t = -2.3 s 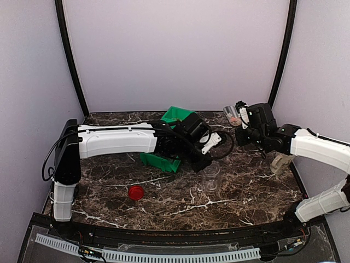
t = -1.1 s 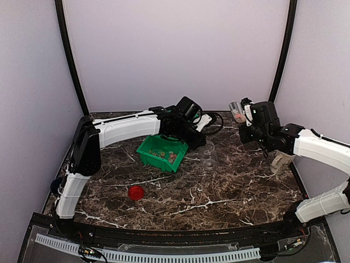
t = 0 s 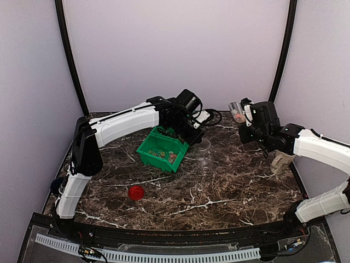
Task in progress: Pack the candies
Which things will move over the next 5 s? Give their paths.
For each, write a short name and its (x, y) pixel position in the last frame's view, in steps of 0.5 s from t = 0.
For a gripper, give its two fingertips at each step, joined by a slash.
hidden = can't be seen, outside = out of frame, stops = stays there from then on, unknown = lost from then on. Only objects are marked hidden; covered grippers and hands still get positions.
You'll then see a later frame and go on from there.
metal scoop: (239, 117) (239, 117) (238, 118) (232, 124) (223, 132) (220, 136) (220, 141) (219, 145) (218, 146) stops
robot's left gripper: (200, 142)/(200, 142) (198, 145)/(200, 146) (197, 140)/(203, 146) (188, 129)/(200, 138) (157, 121)/(173, 125) (140, 133)/(156, 136) (137, 136)/(152, 138) (137, 135)/(152, 138) (138, 136)/(153, 138) stops
robot's right gripper: (243, 126)/(245, 126) (243, 126)/(245, 126) (242, 127)/(244, 126) (239, 132)/(240, 131) (231, 141)/(232, 140) (227, 145)/(228, 144) (228, 150)/(230, 148) (228, 153)/(229, 152) stops

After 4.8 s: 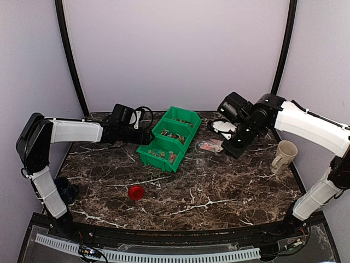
robot's left gripper: (140, 136)/(154, 137) (141, 136)/(154, 138) (142, 137)/(155, 137) (143, 137)/(156, 137) (143, 137)/(156, 137) (144, 137)/(157, 137) (144, 138)/(157, 138) (148, 138)/(161, 139) (161, 141)/(174, 144) stops
robot's right gripper: (227, 153)/(228, 151) (228, 153)/(229, 151) (228, 153)/(229, 151) (227, 150)/(229, 148) (227, 151)/(228, 149) (226, 150)/(227, 148) (227, 148)/(229, 146) (228, 149)/(229, 147) (230, 146)/(232, 144) (228, 151)/(229, 149) (226, 151)/(228, 149)

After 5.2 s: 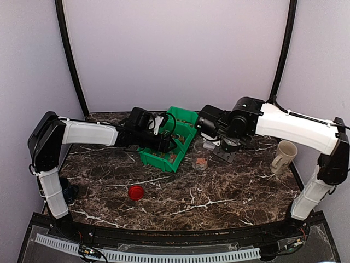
clear plastic jar: (201, 156) (201, 156) (201, 156) (204, 155) (213, 155) (215, 156) stops
metal scoop: (212, 144) (218, 131) (221, 125) (222, 124) (221, 123) (216, 122) (203, 124) (188, 135) (181, 143) (178, 148) (177, 152)
robot's left gripper: (164, 143)/(176, 147) (175, 149)/(185, 154) (185, 155)/(193, 160) (193, 156)/(199, 161) (203, 157)/(209, 162) (200, 152)/(209, 159) (165, 123)/(179, 127) (141, 135)/(155, 137) (141, 144)/(150, 145) (147, 144)/(148, 144) (145, 146)/(147, 146)
robot's right gripper: (226, 150)/(228, 148) (236, 131)/(238, 130) (230, 134)/(232, 132) (231, 133)/(233, 132) (231, 132)/(233, 130) (229, 132)/(231, 130) (212, 133)/(214, 131) (199, 143)/(200, 141) (191, 148)/(193, 146) (189, 151)/(190, 150) (189, 154)/(190, 152)

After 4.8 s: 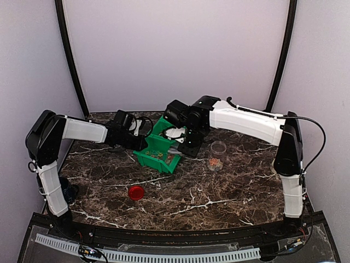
metal scoop: (177, 150) (177, 156) (178, 160) (178, 161) (178, 161) (173, 163) (169, 164) (169, 164) (171, 162) (177, 155) (190, 135)
green three-compartment bin: (167, 140) (170, 142) (174, 144) (177, 144) (178, 144) (177, 144) (177, 146) (177, 147) (173, 145) (170, 143) (169, 143)
robot's left gripper: (146, 146)/(147, 146) (147, 147)/(149, 147) (151, 148)/(153, 148) (154, 144)/(156, 145) (155, 143)/(157, 145) (155, 144)/(157, 145) (154, 148)/(156, 149) (153, 149)/(154, 150) (149, 148)/(151, 148) stops
robot's right gripper: (189, 152)/(190, 150) (189, 158)/(190, 156) (193, 160)/(194, 158) (194, 162)/(194, 160) (195, 162)/(196, 160) (187, 165)/(188, 163) (178, 170)/(179, 168) (176, 170)/(177, 168) (179, 169)/(180, 168) (184, 167)/(185, 165) (195, 147)/(197, 146)

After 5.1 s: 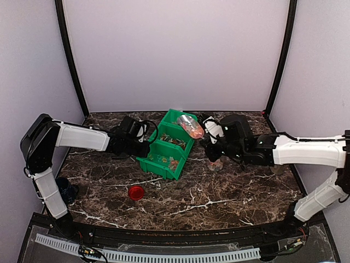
metal scoop: (194, 130) (214, 126) (229, 135) (231, 140) (230, 141) (230, 142) (230, 144) (230, 146) (229, 148) (227, 148) (226, 150)
robot's right gripper: (201, 142)/(203, 141) (220, 137)/(222, 136) (238, 145)/(240, 144) (242, 150)/(244, 148) (240, 150)/(241, 149) (240, 152)/(242, 150) (238, 155)/(240, 154) stops

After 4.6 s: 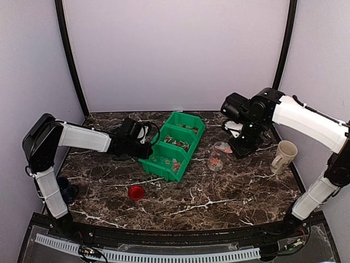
metal scoop: (226, 148) (226, 150) (227, 152) (227, 152) (227, 151) (227, 149) (227, 147) (229, 142) (231, 136) (232, 128) (233, 111)
robot's right gripper: (238, 157)/(240, 156) (238, 158)/(240, 157) (238, 160)/(240, 159) (239, 161)/(241, 160) (238, 158)/(240, 157) (239, 158)/(240, 157) (239, 156)/(241, 155) (238, 154)/(240, 153) (238, 147)/(240, 146) (236, 140)/(238, 139) (238, 124)/(240, 123)

